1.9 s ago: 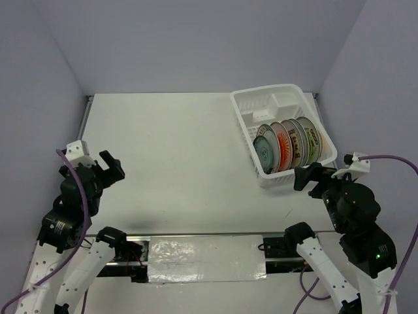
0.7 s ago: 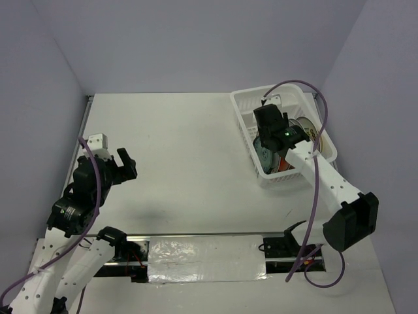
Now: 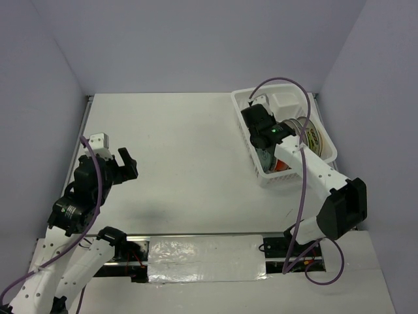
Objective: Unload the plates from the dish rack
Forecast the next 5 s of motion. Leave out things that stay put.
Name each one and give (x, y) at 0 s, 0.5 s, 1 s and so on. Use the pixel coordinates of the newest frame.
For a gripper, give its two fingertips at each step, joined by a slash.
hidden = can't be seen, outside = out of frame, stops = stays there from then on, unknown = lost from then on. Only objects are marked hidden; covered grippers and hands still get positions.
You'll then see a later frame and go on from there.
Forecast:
white plate with teal lettered rim: (268, 147) (255, 128) (231, 135) (213, 132) (188, 127) (184, 128) stops
white plate with orange sunburst: (280, 147) (280, 147) (280, 147) (280, 147) (280, 147) (280, 147) (279, 146) (279, 144) (277, 136) (238, 130) (210, 119)
robot's left gripper: (110, 165)/(135, 160) (140, 143)/(161, 142) (191, 126)/(202, 132) (193, 126)/(194, 126) (169, 128)/(169, 127) (155, 146)/(169, 133) (146, 140)/(165, 134) (144, 165)/(165, 163) (148, 162)/(168, 160) (189, 125)/(203, 131) (198, 128)/(198, 128)
robot's right gripper: (277, 133)/(278, 133) (290, 103)/(292, 103) (249, 126)/(250, 125) (233, 124)/(259, 118) (268, 127)/(292, 124) (285, 131)/(297, 128) (287, 140)/(292, 138) (289, 134)/(290, 134) (296, 118)/(297, 118) (259, 111)/(260, 111) (231, 124)/(250, 118)

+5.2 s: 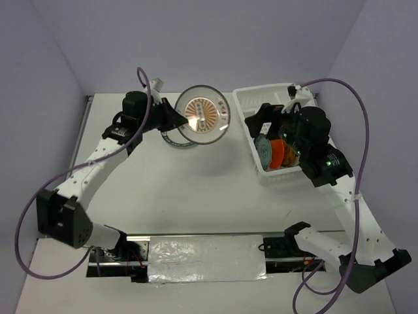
white plate with orange sunburst: (202, 114) (181, 118) (187, 125) stops
white plate with red characters: (294, 143) (294, 143) hidden (294, 143) (294, 143) (293, 142) (290, 131) (281, 101) (233, 120) (216, 133) (185, 120)
robot's left gripper: (185, 120)/(185, 120) (169, 124)/(172, 122) (163, 146)/(177, 134) (164, 147)/(183, 140) (164, 151)/(184, 147) (162, 153)/(182, 150) (162, 152)/(183, 150) (179, 143)/(197, 144) (198, 124)/(210, 131) (192, 123)/(193, 123) (170, 117)/(171, 117)
robot's right gripper: (246, 118)/(269, 117) (271, 128)/(298, 128) (280, 138)/(307, 136) (292, 135)/(306, 132) (298, 134)/(304, 132) (301, 133)/(303, 133) (304, 125)/(305, 124) (298, 101)/(299, 100) (249, 123)/(250, 122) (244, 125)/(265, 121) (262, 128)/(287, 125)

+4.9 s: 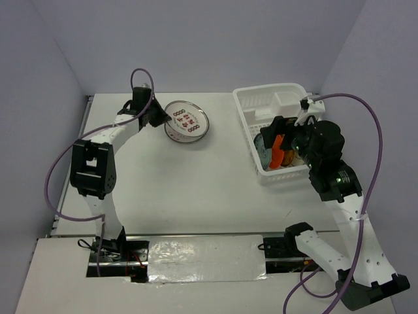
white plate with flower outline: (300, 141) (300, 141) hidden hidden hidden (293, 132) (255, 107) (210, 141) (211, 138) (187, 120) (186, 124)
robot's left gripper: (170, 119)/(170, 118) (163, 134)/(178, 122) (169, 145)/(185, 135) (161, 147)/(180, 144) (156, 164)/(175, 164) (155, 163)/(175, 163) (172, 125)/(188, 130) (183, 121)/(188, 124) (190, 124)/(191, 124) (164, 114)/(164, 113) (165, 132)/(180, 121)
robot's right gripper: (261, 127)/(286, 125) (280, 129)/(308, 129) (296, 133)/(321, 132) (300, 135)/(311, 133) (308, 134)/(309, 134) (312, 124)/(313, 124) (277, 105)/(278, 104) (231, 132)/(232, 132) (235, 120)/(252, 118) (272, 124)/(298, 124) (281, 131)/(309, 129)

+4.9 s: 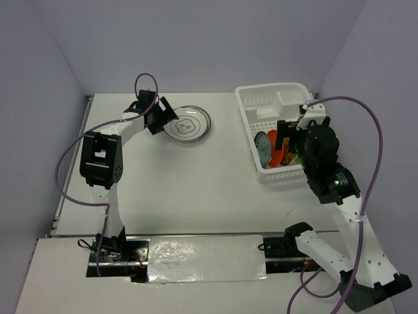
white plate with red characters: hidden hidden (307, 137) (307, 136) (306, 128) (303, 95) (249, 118) (211, 132) (197, 120) (188, 123) (188, 122)
robot's left gripper: (163, 129)/(178, 117) (165, 141)/(182, 131) (157, 152)/(178, 149) (154, 161)/(176, 161) (154, 161)/(175, 161) (157, 154)/(178, 154) (181, 125)/(195, 130) (194, 127)/(194, 128) (167, 111)/(167, 111) (163, 124)/(177, 113) (162, 145)/(180, 136)
robot's right gripper: (278, 130)/(306, 128) (302, 137)/(328, 137) (318, 132)/(327, 132) (320, 131)/(322, 131) (314, 122)/(316, 122) (316, 91)/(317, 90) (274, 102)/(275, 101) (242, 123)/(245, 122) (258, 122)/(282, 120) (263, 132)/(289, 128) (262, 141)/(281, 137)

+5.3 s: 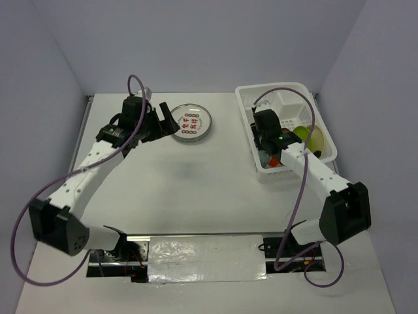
small blue patterned plate: (263, 150) (261, 148) (261, 148) hidden (221, 149) (214, 164) (212, 175) (212, 181) stops
small orange plate: (275, 148) (274, 148) (274, 148) (274, 148) (274, 148) (274, 148) (273, 147) (274, 145) (262, 140) (230, 143) (215, 156)
robot's left gripper: (157, 134)/(177, 127) (148, 152)/(170, 149) (148, 154)/(169, 150) (178, 137)/(195, 138) (208, 144)/(208, 144) (195, 178)/(196, 178) (181, 181)/(199, 177) (166, 172)/(187, 170) (173, 163)/(193, 162) (197, 136)/(207, 140) (201, 147)/(201, 147)
robot's right gripper: (263, 141)/(273, 138) (265, 139)/(267, 139) (267, 138)/(268, 137) (265, 122)/(267, 122) (232, 139)/(235, 138) (264, 137)/(287, 133) (281, 144)/(290, 141) (285, 138)/(285, 138) (292, 119)/(292, 119) (239, 143)/(239, 143) (229, 144)/(248, 137)

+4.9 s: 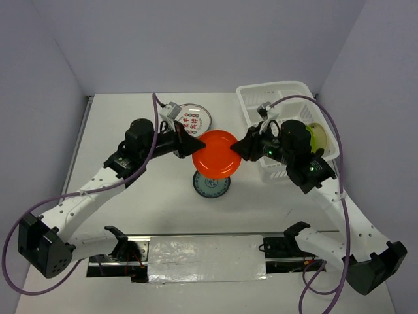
small orange plate: (217, 154) (214, 164) (212, 174) (212, 181) (212, 181) (212, 181) (212, 181) (212, 181) hidden hidden hidden
small yellow-brown patterned plate: hidden hidden hidden (285, 145) (284, 142) (244, 125) (210, 159) (207, 181) (211, 181) stops
robot's left gripper: (203, 143)/(204, 143) (195, 170)/(196, 170) (188, 179)/(207, 177) (176, 172)/(197, 173) (172, 174)/(193, 175) (181, 147)/(200, 152) (195, 152)/(195, 152) (194, 176)/(198, 176) (182, 185)/(202, 185) (167, 177)/(188, 182) (167, 181)/(188, 187)
robot's right gripper: (230, 146)/(236, 143) (258, 142)/(283, 138) (282, 144)/(305, 142) (296, 140)/(299, 140) (296, 135)/(296, 135) (259, 121)/(259, 121) (226, 147)/(230, 145) (269, 138)/(295, 135) (292, 139)/(315, 136) (304, 135)/(319, 132) (314, 134)/(314, 134)

